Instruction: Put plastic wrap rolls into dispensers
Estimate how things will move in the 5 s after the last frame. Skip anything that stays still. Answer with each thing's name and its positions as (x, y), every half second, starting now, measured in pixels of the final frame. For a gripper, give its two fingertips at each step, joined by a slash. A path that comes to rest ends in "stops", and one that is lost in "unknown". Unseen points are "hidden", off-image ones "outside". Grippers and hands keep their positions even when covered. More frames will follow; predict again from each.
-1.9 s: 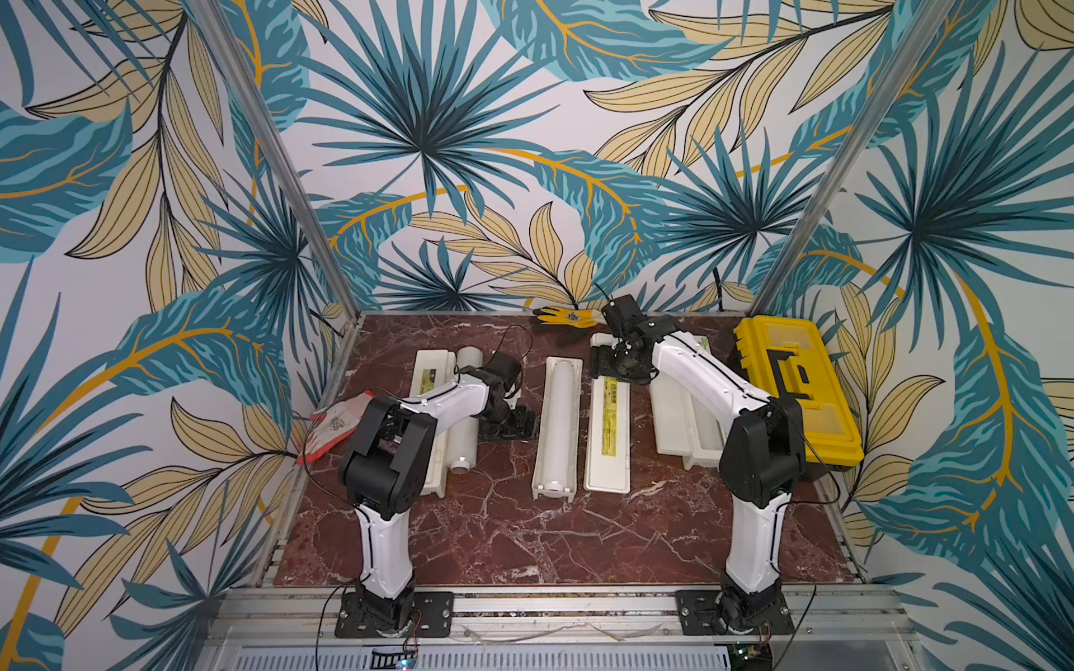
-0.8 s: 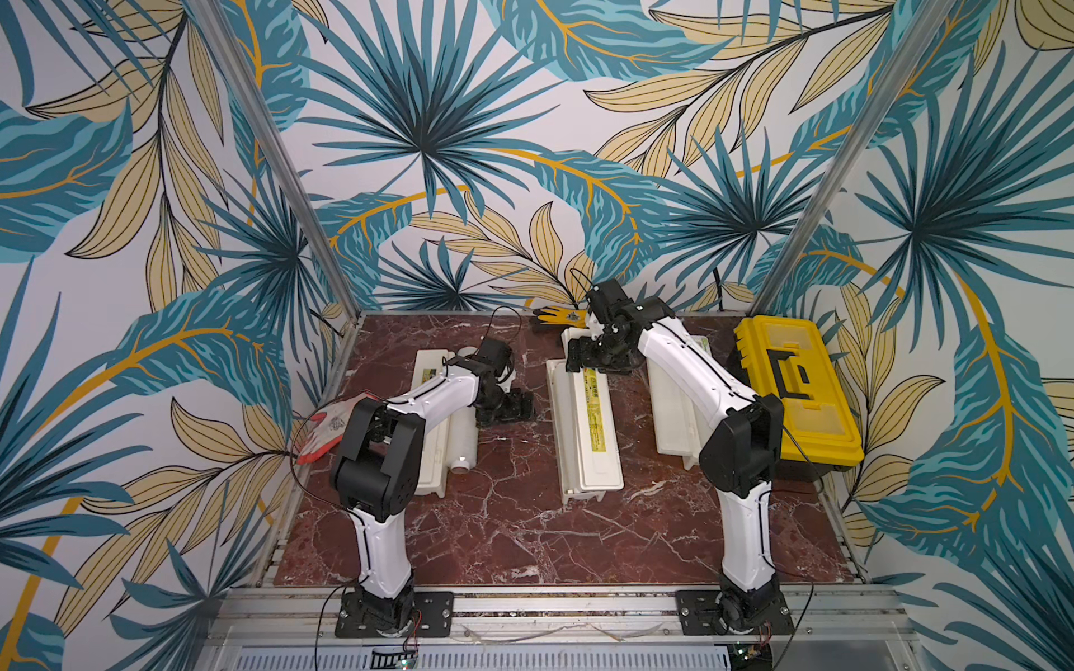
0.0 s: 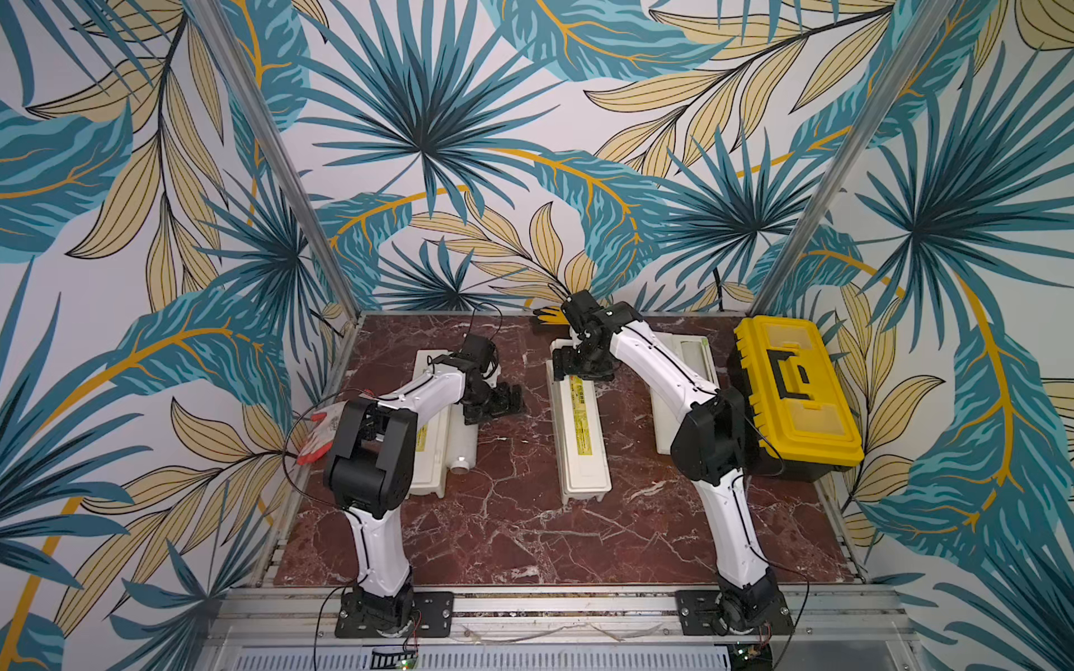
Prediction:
left gripper: (522, 411)/(520, 393) (517, 410)/(516, 391) (523, 414)/(520, 395) (526, 416)/(525, 397) (530, 415)/(527, 396) (536, 404)/(532, 385) (551, 413)/(548, 400) (569, 434)/(568, 429) (574, 445)/(572, 440) (574, 452)/(572, 447) (574, 458)/(572, 453)
right gripper: (555, 377)/(599, 377) (551, 380)/(596, 380) (548, 382)/(596, 384) (547, 384)/(596, 386) (546, 379)/(593, 380) (560, 362)/(591, 365) (577, 391)/(593, 391) (592, 441)/(595, 436) (585, 443)/(589, 438) stops

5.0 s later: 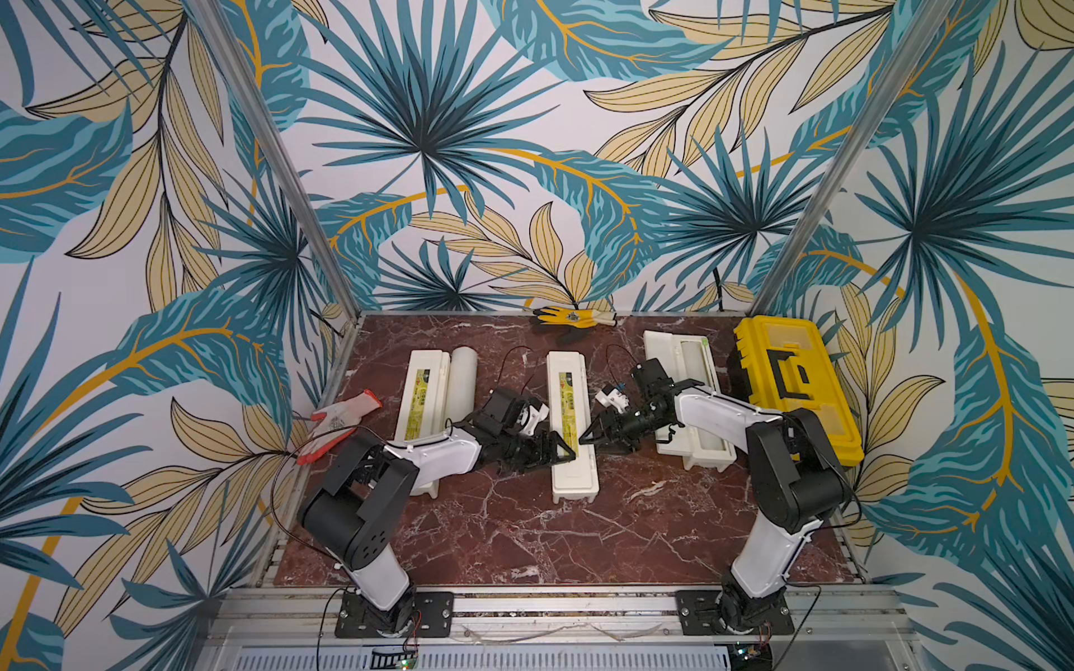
left gripper: (574, 458)/(572, 453) (574, 456)/(572, 451) (577, 456)/(575, 450) (566, 444)/(565, 439) (563, 396)/(562, 391) (561, 375)/(559, 370) (552, 369)/(547, 358) (538, 371)/(530, 352) (528, 391)/(521, 371) (527, 402)/(521, 382) (534, 407)/(527, 387)
right gripper: (577, 443)/(581, 438) (573, 437)/(576, 432) (568, 384)/(571, 379) (564, 378)/(567, 373) (564, 380)/(567, 375) (564, 378)/(567, 373) (565, 382)/(568, 369) (561, 393)/(574, 375) (549, 403)/(588, 397) (546, 407)/(585, 402) (550, 405)/(569, 396)

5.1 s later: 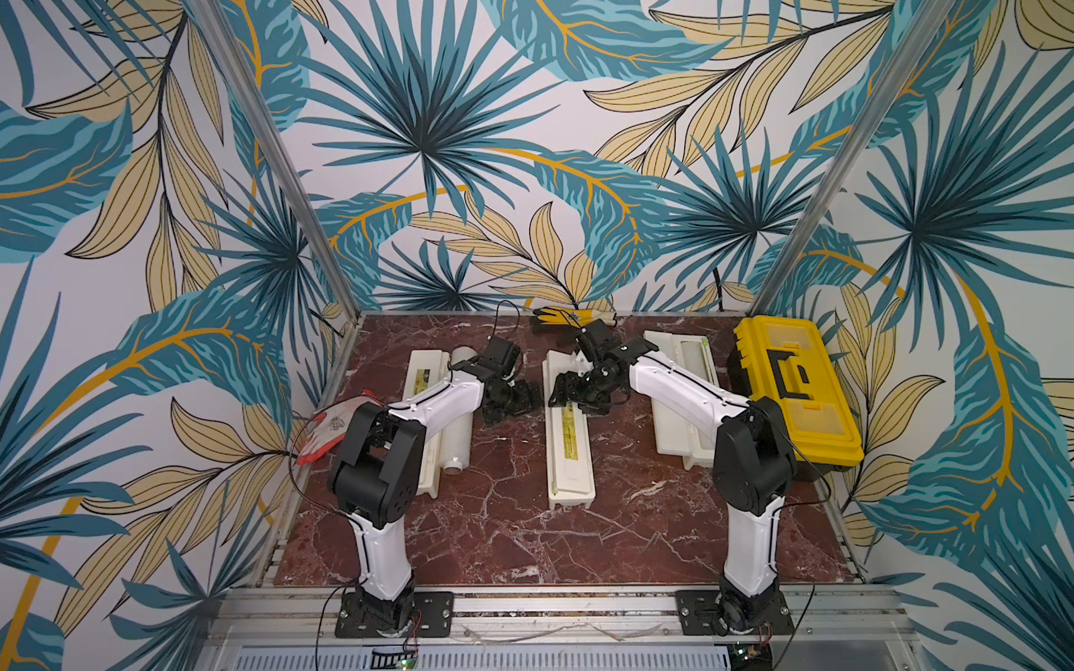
white dispenser lid with yellow label: (571, 424) (583, 422) (596, 421) (604, 419) (604, 419) (613, 425) (641, 425) (660, 421) stops
white dispenser tray with green tab: (566, 431) (566, 430) (566, 429) (566, 428) (566, 428) (573, 431) (601, 430) (621, 426) stops
plastic wrap roll: hidden hidden hidden (566, 426) (566, 426) (573, 428) (601, 426) (620, 425) stops
white dispenser lid with yellow label: (420, 418) (420, 418) (420, 418) (420, 418) (420, 418) (420, 418) (420, 418) (420, 418) (420, 415) (462, 422) (507, 430)
white dispenser tray: (421, 424) (421, 424) (421, 424) (421, 424) (421, 424) (421, 424) (421, 424) (421, 424) (421, 421) (463, 428) (507, 435)
plastic wrap roll: (458, 408) (458, 408) (458, 408) (458, 408) (458, 408) (458, 408) (458, 408) (458, 408) (466, 408) (474, 408) (482, 408)
left gripper: (535, 408)/(529, 388) (553, 405)/(547, 384) (570, 402)/(565, 381) (549, 400)/(554, 381) (471, 397)/(501, 386) (419, 402)/(460, 395) (405, 415)/(449, 413) (403, 419)/(448, 417) (403, 418)/(446, 418) (442, 425)/(489, 424) (485, 433)/(534, 430)
right gripper: (550, 404)/(566, 394) (571, 391)/(584, 379) (592, 377)/(602, 365) (590, 378)/(599, 366) (553, 402)/(564, 393) (542, 417)/(553, 410) (562, 419)/(577, 414) (573, 419)/(587, 413) (572, 415)/(570, 395) (582, 415)/(580, 393) (593, 416)/(593, 391)

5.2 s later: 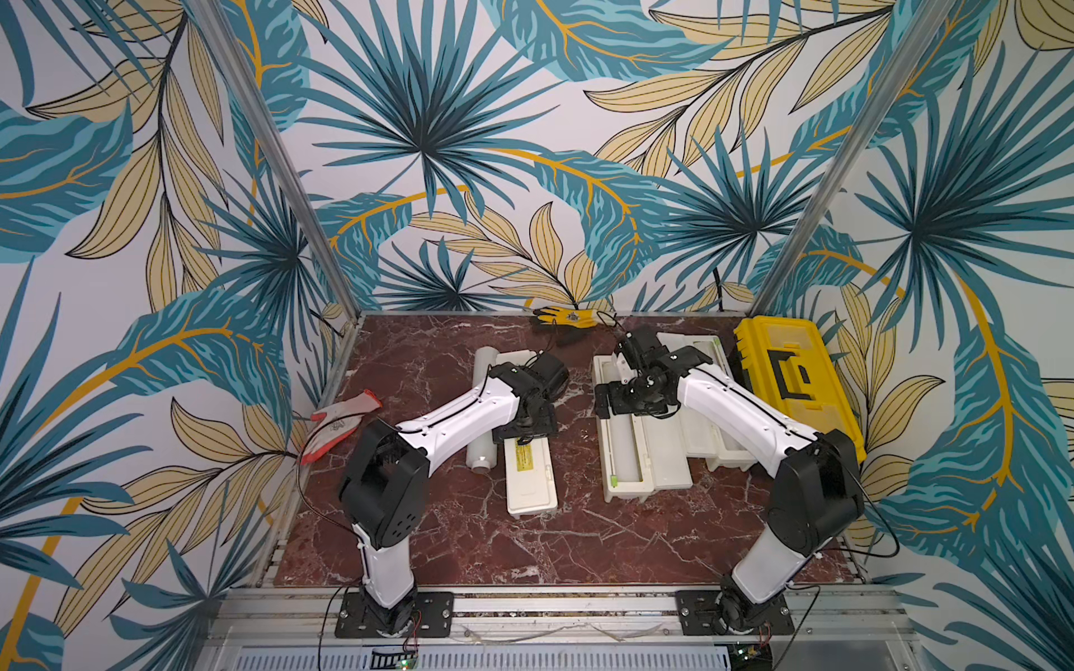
white dispenser lid with yellow label: (525, 433) (533, 435) (541, 437) (544, 438) (544, 438) (544, 438) (547, 437) (561, 419) (562, 394) (553, 382) (545, 372)
white dispenser tray: (525, 438) (533, 440) (541, 442) (544, 443) (544, 443) (544, 443) (547, 442) (558, 425) (557, 401) (551, 389) (545, 379)
left gripper: (502, 436)/(552, 433) (508, 433)/(558, 429) (514, 431)/(565, 426) (489, 394)/(534, 389) (449, 383)/(488, 376) (443, 392)/(482, 385) (445, 394)/(481, 385) (478, 386)/(487, 369) (514, 357)/(505, 347) (526, 341)/(520, 336) (533, 334)/(529, 331)
right gripper: (597, 416)/(597, 391) (600, 408)/(600, 382) (602, 399)/(602, 374) (565, 397)/(563, 371) (523, 403)/(545, 389) (513, 410)/(557, 403) (515, 414)/(560, 407) (535, 394)/(557, 386) (543, 364)/(549, 357) (537, 350)/(541, 343) (535, 338)/(538, 332)

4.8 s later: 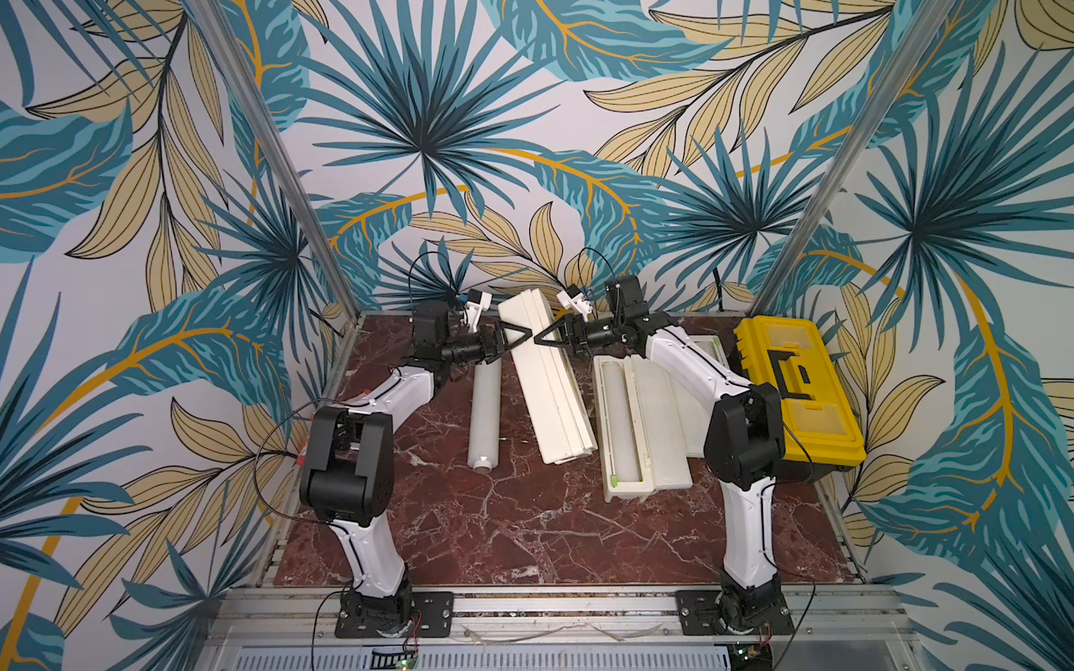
white dispenser lid with yellow label: (547, 376) (542, 366) (545, 376) (545, 386) (549, 395) (560, 401) (570, 404) (573, 409) (587, 404) stops
white dispenser tray: (547, 382) (542, 374) (545, 382) (545, 393) (548, 403) (552, 413) (554, 425) (557, 434) (555, 440) (549, 440) (535, 442)
left gripper: (532, 334)/(529, 330) (534, 335)/(530, 332) (537, 341)/(534, 337) (539, 337)/(536, 334) (543, 339)/(540, 335) (548, 354)/(544, 346) (550, 376)/(544, 360) (548, 394)/(541, 376) (535, 408)/(534, 386) (528, 403)/(535, 380) (523, 399)/(535, 376)
right gripper: (534, 342)/(537, 335) (537, 332)/(540, 327) (537, 342)/(540, 337) (540, 356)/(543, 351) (543, 366)/(547, 361) (545, 371)/(549, 366) (546, 376)/(549, 370) (547, 379)/(551, 373) (562, 377)/(569, 369) (560, 374)/(574, 366) (559, 379)/(581, 373)

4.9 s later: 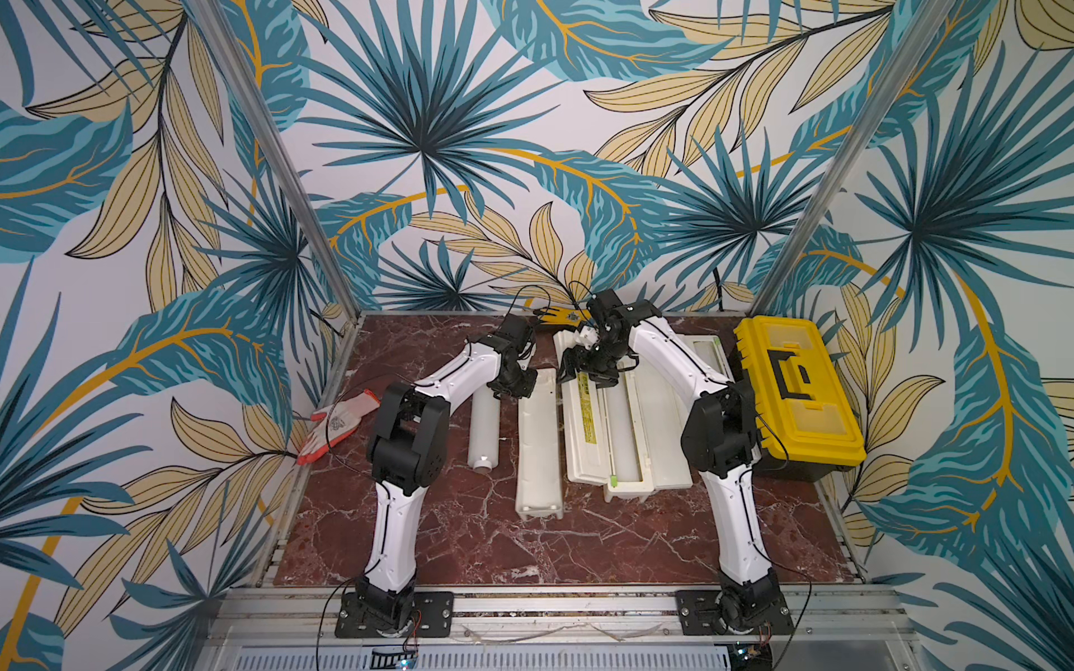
white dispenser lid with yellow label: (584, 406) (581, 406) (576, 413) (568, 421) (559, 427) stops
white dispenser tray: (539, 441) (519, 443) stops
plastic wrap roll: (485, 408) (478, 408) (474, 408) (473, 408) (475, 408) (480, 408) (480, 408) (470, 416) (503, 433) (508, 438) (511, 437)
left gripper: (524, 399)/(535, 376) (519, 396)/(534, 377) (503, 392)/(522, 386) (486, 382)/(523, 377) (463, 384)/(502, 382) (467, 394)/(500, 394) (465, 399)/(497, 399) (453, 403)/(487, 404) (487, 416)/(522, 418) (490, 420)/(527, 420) (494, 417)/(532, 417)
right gripper: (559, 379)/(579, 372) (559, 379)/(591, 377) (556, 386)/(596, 389) (551, 394)/(593, 397) (544, 394)/(586, 398) (548, 390)/(581, 389) (545, 386)/(579, 384) (547, 386)/(581, 384) (554, 394)/(584, 391) stops

